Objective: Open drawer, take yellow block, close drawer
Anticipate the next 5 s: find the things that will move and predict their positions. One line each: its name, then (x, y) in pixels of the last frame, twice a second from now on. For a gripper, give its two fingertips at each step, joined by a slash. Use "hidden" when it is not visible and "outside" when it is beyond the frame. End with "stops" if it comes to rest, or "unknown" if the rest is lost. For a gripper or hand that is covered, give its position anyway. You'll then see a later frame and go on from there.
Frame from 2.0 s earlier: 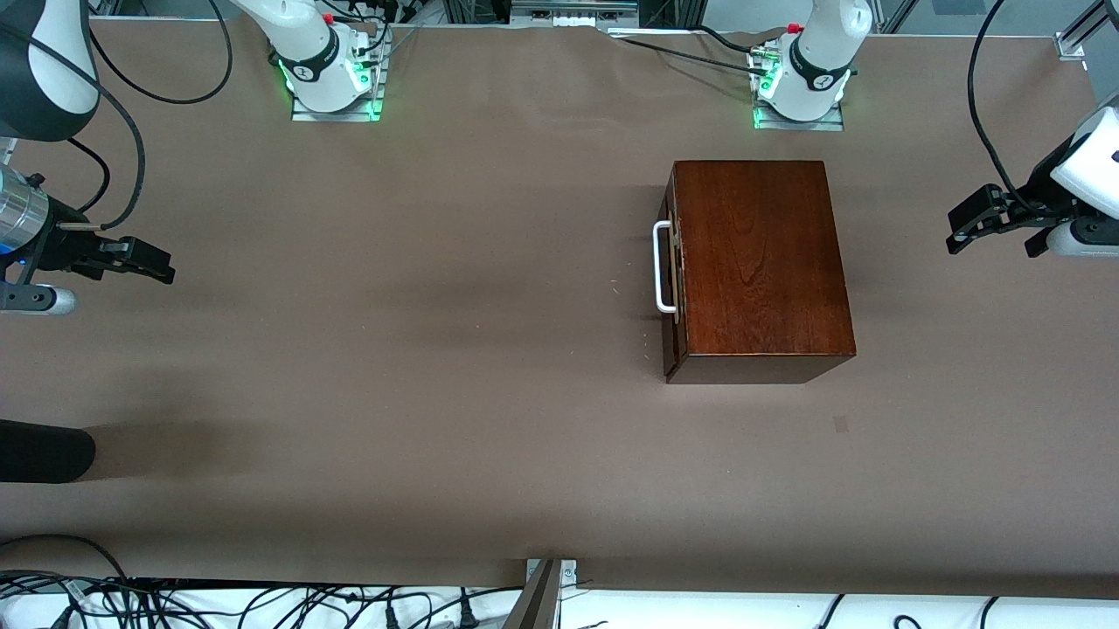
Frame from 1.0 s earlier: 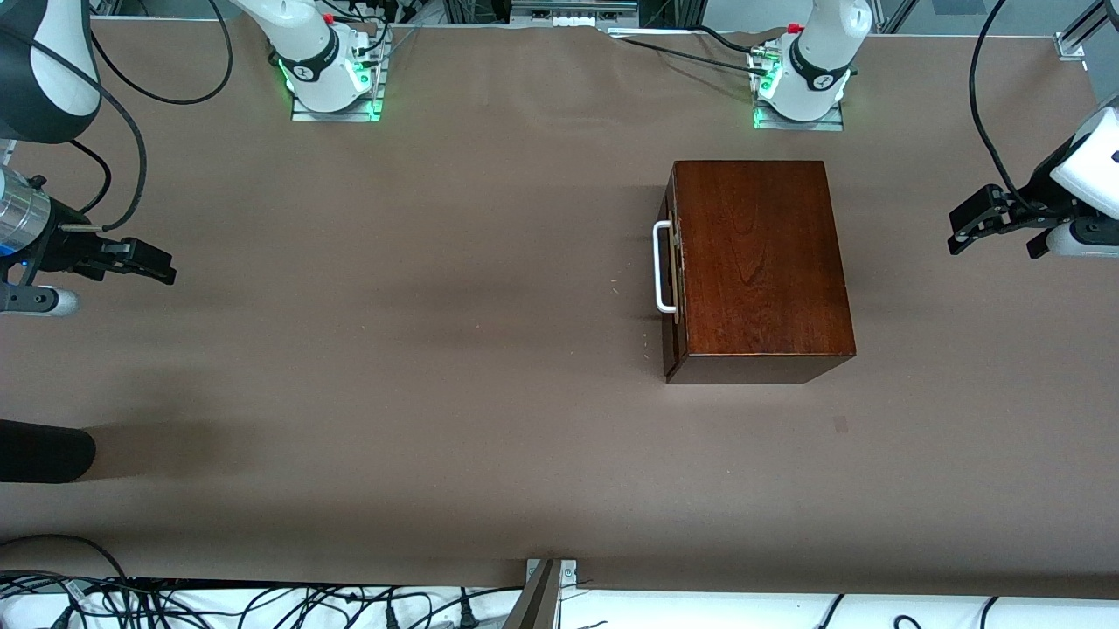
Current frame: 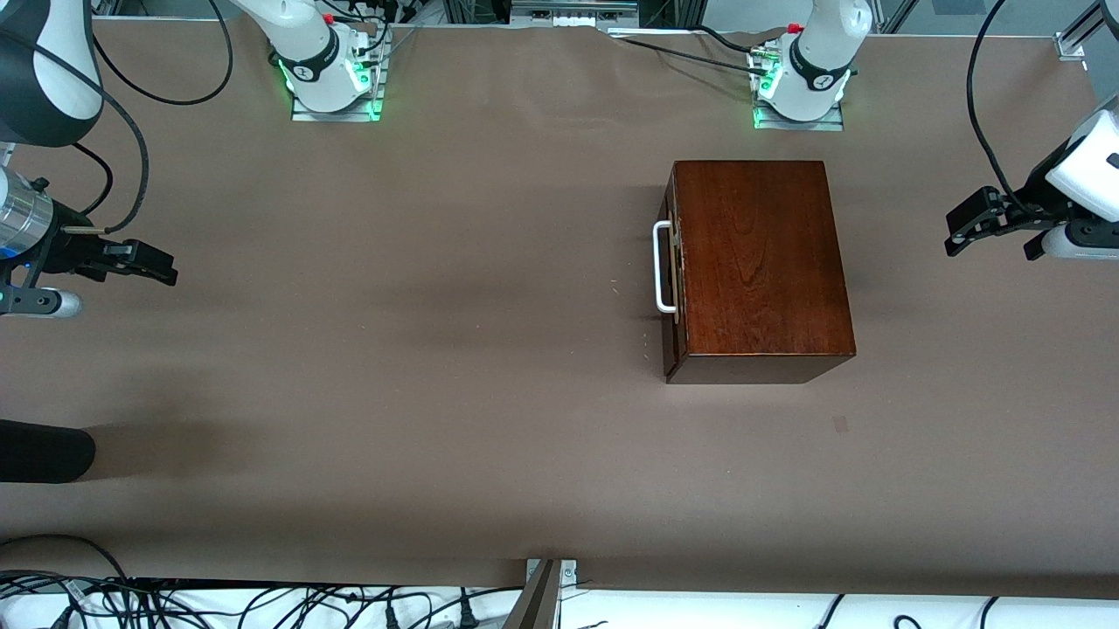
wooden drawer with white handle: (733, 269) (733, 269) (733, 269) (733, 269) (733, 269) (733, 269) (733, 269) (733, 269) (733, 269) (727, 269) (709, 269)
robot's left gripper: (950, 249)/(1024, 252) (937, 258)/(1009, 263) (870, 235)/(943, 243) (750, 217)/(819, 218) (627, 205)/(686, 202) (604, 248)/(657, 247) (610, 275)/(661, 275) (617, 288)/(667, 287) (613, 284)/(662, 283) (610, 282)/(659, 281) (585, 267)/(633, 263)

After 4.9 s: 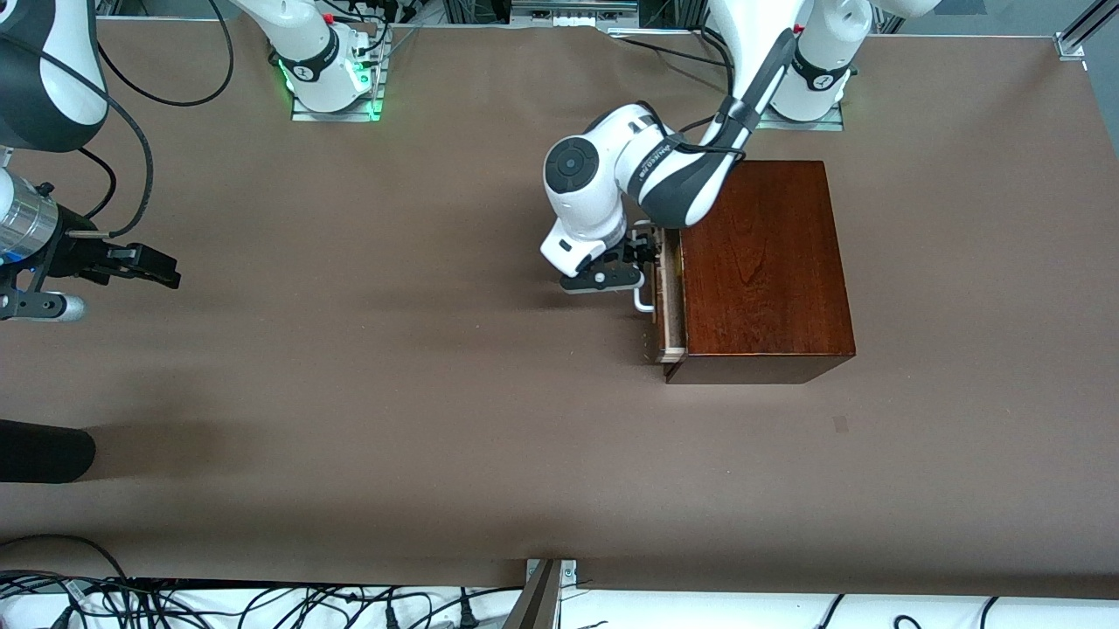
wooden drawer with white handle: (713, 269) (687, 269) (662, 269) (657, 269) stops
yellow block: hidden (663, 257) (641, 257) (635, 257) stops
robot's left gripper: (591, 271)/(639, 266) (564, 268)/(611, 261) (539, 263)/(586, 254) (527, 258)/(574, 250) (510, 239)/(561, 230) (554, 238)/(612, 223) (666, 232)/(729, 221) (808, 226)/(872, 224) (892, 220)/(957, 220) (929, 238)/(998, 237) (940, 227)/(1009, 225)
robot's right gripper: (111, 278)/(174, 282) (111, 278)/(174, 282) (110, 279)/(174, 283) (114, 280)/(178, 283) (119, 280)/(183, 283) (184, 282)/(248, 276) (299, 265)/(360, 247) (397, 256)/(453, 228) (516, 242)/(562, 201) (564, 259)/(594, 211) (607, 264)/(625, 216)

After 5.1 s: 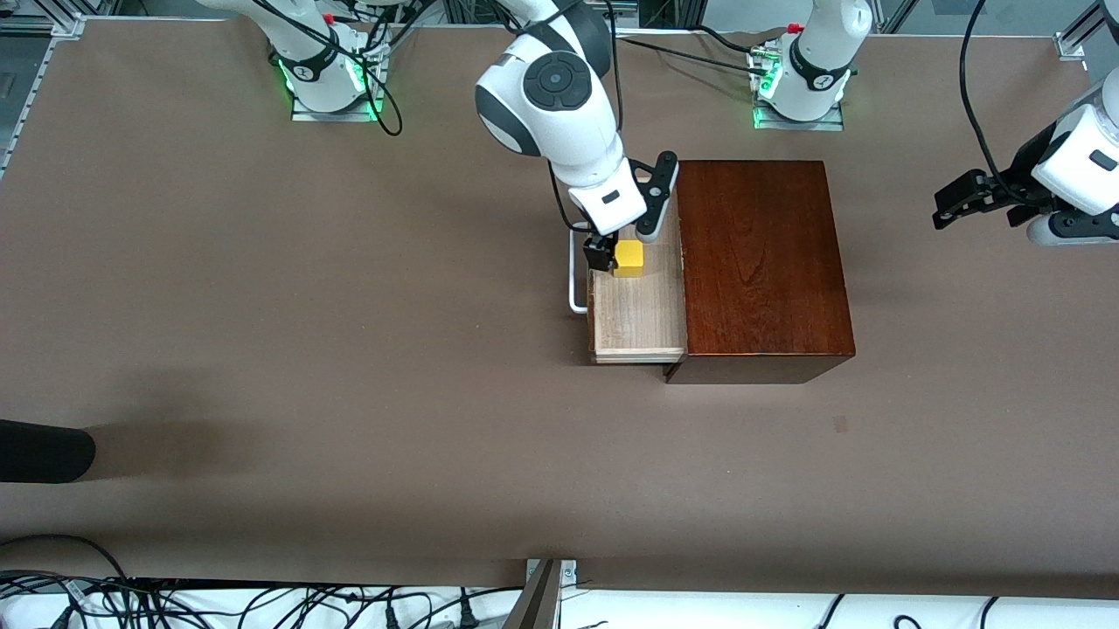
yellow block: (628, 257) (628, 257) (628, 257) (628, 257) (628, 257) (624, 252) (620, 247) (604, 246) (509, 269) (413, 293) (316, 304)
robot's left gripper: (938, 222)/(1008, 219) (948, 227)/(1019, 222) (958, 230)/(1029, 224) stops
robot's right gripper: (612, 266)/(629, 217) (628, 285)/(638, 237) (634, 280)/(639, 234) (632, 278)/(635, 233) (628, 277)/(630, 236) (628, 272)/(629, 246) (625, 266)/(627, 240) (604, 257)/(612, 230) (507, 269)/(525, 239) (389, 301)/(415, 276) (296, 311)/(327, 293)

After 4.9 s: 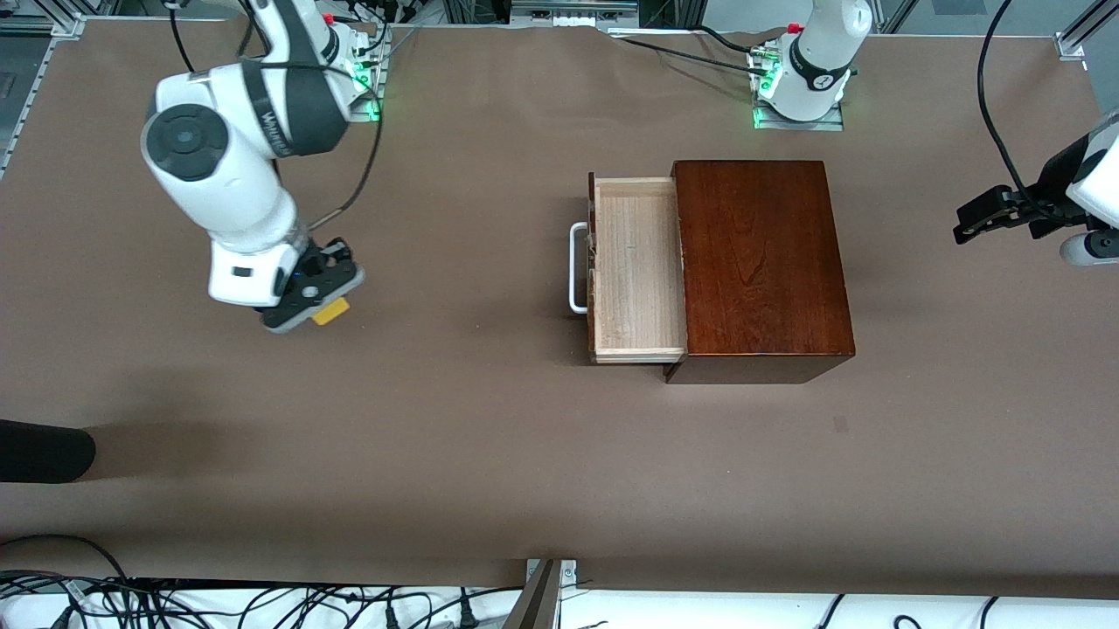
yellow block: (327, 306) (257, 294) (249, 297) (257, 303) (266, 308) (273, 309) stops
robot's left gripper: (959, 235)/(1030, 230) (949, 240)/(1019, 235) (941, 239)/(1012, 236) (851, 218)/(920, 212) (715, 187)/(778, 168) (600, 187)/(653, 160) (543, 200)/(587, 168) (519, 232)/(558, 200) (522, 249)/(553, 221) (551, 261)/(555, 258) (561, 274)/(562, 273)
robot's right gripper: (309, 313)/(339, 294) (240, 297)/(272, 286) (232, 298)/(261, 295) (248, 304)/(275, 304) (254, 310)/(280, 311) (262, 311)/(287, 311) (255, 311)/(294, 310) (258, 312)/(301, 308) (223, 322)/(270, 314) (205, 331)/(258, 319) (203, 329)/(258, 316)

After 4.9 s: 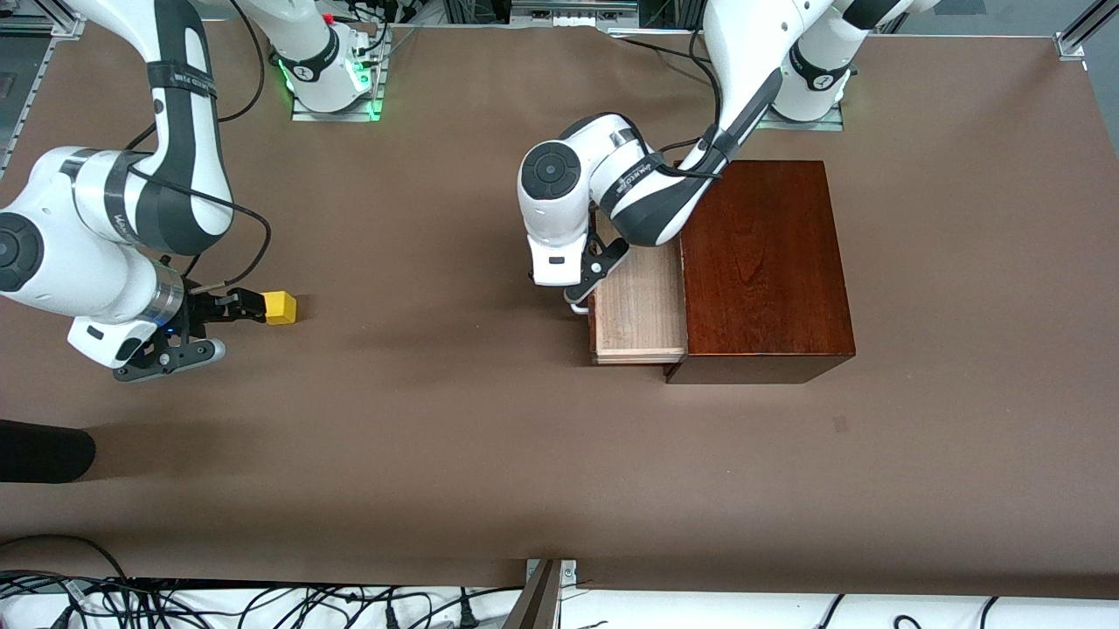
wooden drawer with white handle: (650, 269) (657, 269) (672, 269) (676, 269) (681, 269) (685, 269) (690, 269) (694, 269) (698, 269) (699, 269) (716, 269)
robot's left gripper: (561, 271)/(561, 271) (565, 277)/(566, 276) (580, 276)/(580, 276) (588, 276)/(588, 276) (588, 276)/(588, 276) (588, 276)/(588, 276) (585, 274)/(586, 274) (588, 275)/(588, 275) (627, 285)/(627, 284) (632, 285)/(632, 285) (650, 296)/(651, 296)
robot's right gripper: (205, 331)/(259, 317) (210, 327)/(267, 314) (168, 305)/(230, 295) (93, 255)/(161, 246) (90, 220)/(160, 216) (81, 215)/(152, 212) (81, 216)/(151, 216) stops

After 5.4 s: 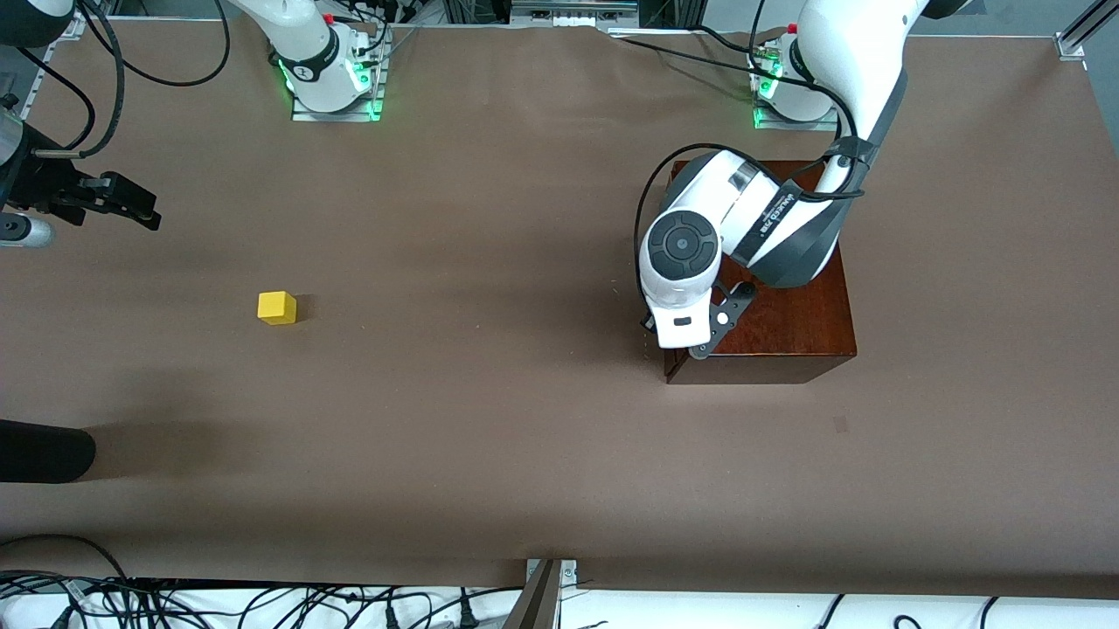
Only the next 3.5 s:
robot's left gripper: (669, 306)/(669, 306) (644, 286)/(644, 285) (683, 298)/(706, 282) (779, 293)/(841, 271) (898, 277)/(969, 272) (933, 258)/(1007, 257) (936, 243)/(1011, 242) (929, 237)/(1002, 236)

